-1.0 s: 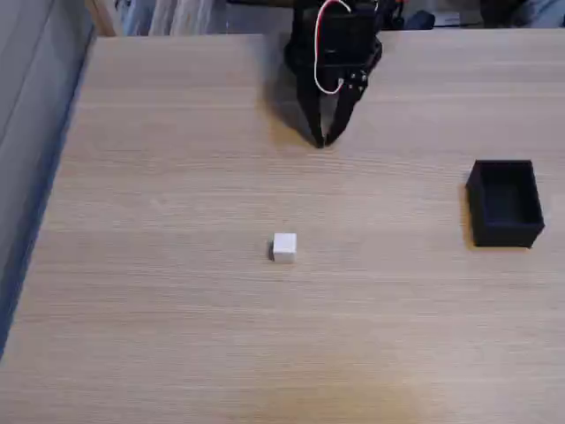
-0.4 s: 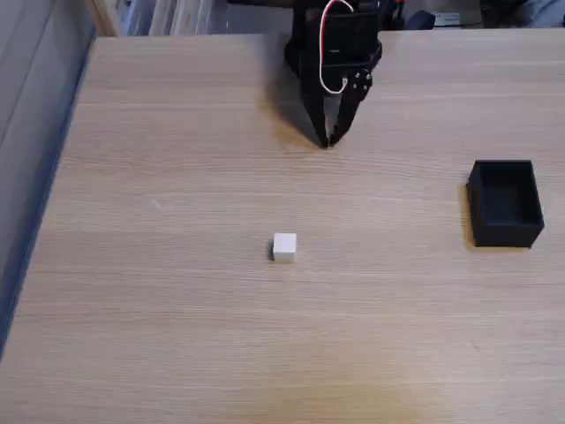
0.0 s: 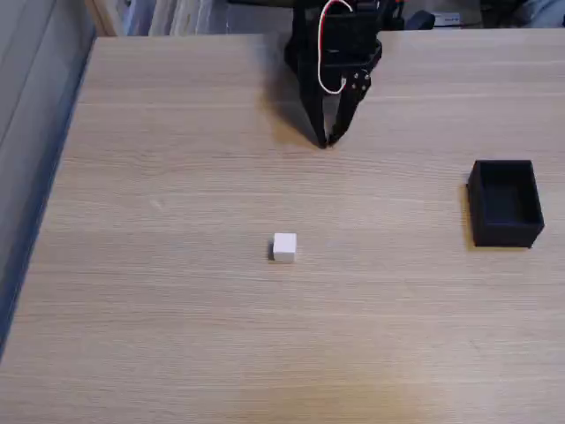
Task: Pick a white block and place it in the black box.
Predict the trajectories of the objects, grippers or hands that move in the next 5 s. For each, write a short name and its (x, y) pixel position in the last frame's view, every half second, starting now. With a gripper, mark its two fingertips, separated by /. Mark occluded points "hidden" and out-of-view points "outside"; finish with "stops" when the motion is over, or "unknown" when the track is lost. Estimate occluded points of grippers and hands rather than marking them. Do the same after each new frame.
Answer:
white block: (284, 247) (284, 247) (284, 247) (284, 247) (284, 247) (284, 247) (284, 247) (284, 247) (284, 247) (312, 234) (381, 200)
gripper: (328, 144)/(328, 144) (327, 144)/(327, 144) (323, 144)/(323, 144) (322, 140)/(323, 140) (292, 176)/(325, 182) (269, 214)/(304, 221) (265, 243)/(300, 250) (268, 240)/(298, 247) (277, 244)/(306, 250) (275, 246)/(290, 249) (320, 188)/(336, 187)

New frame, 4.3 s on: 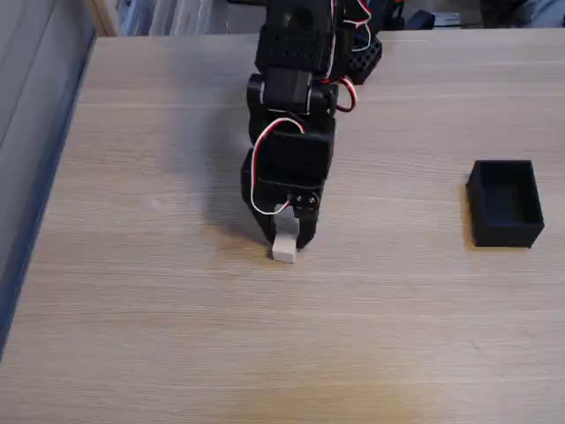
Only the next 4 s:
white block: (284, 247) (353, 213) (423, 179) (492, 145) (498, 174) (505, 203) (508, 215) stops
gripper: (276, 246)/(295, 250) (281, 219)/(297, 221) (399, 155)/(414, 150) (480, 152)/(493, 144) (497, 171)/(511, 163) (495, 175)/(524, 160) (388, 163)/(388, 162) (329, 148)/(329, 148) (334, 144)/(334, 144)

